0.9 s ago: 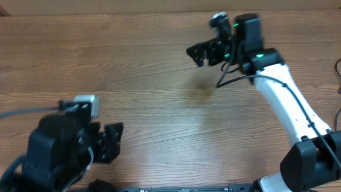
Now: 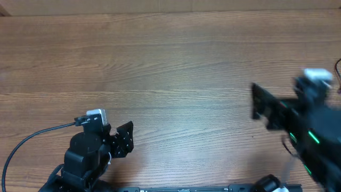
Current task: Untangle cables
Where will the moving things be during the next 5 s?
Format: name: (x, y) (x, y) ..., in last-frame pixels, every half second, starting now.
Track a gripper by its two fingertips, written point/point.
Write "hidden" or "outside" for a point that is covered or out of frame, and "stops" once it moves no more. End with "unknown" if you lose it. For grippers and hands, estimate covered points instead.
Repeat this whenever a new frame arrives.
robot's left gripper: (112, 126)/(131, 123) (114, 120)/(140, 118) (119, 125)/(140, 115) (99, 109)/(117, 95) (46, 119)/(52, 105) (57, 124)/(61, 110) (62, 131)/(76, 112) (67, 124)/(91, 110) (79, 115)/(108, 112) (85, 114)/(114, 112) (85, 114)/(114, 112)
robot's right gripper: (257, 88)/(296, 88) (266, 101)/(306, 100) stops

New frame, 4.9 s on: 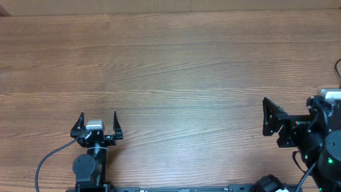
robot's right gripper: (266, 101)/(306, 101) (266, 101)/(306, 101) (266, 107)/(305, 109) (267, 89)/(296, 98) (269, 98)/(300, 103) (260, 102)/(290, 104) (251, 107)/(281, 107) stops

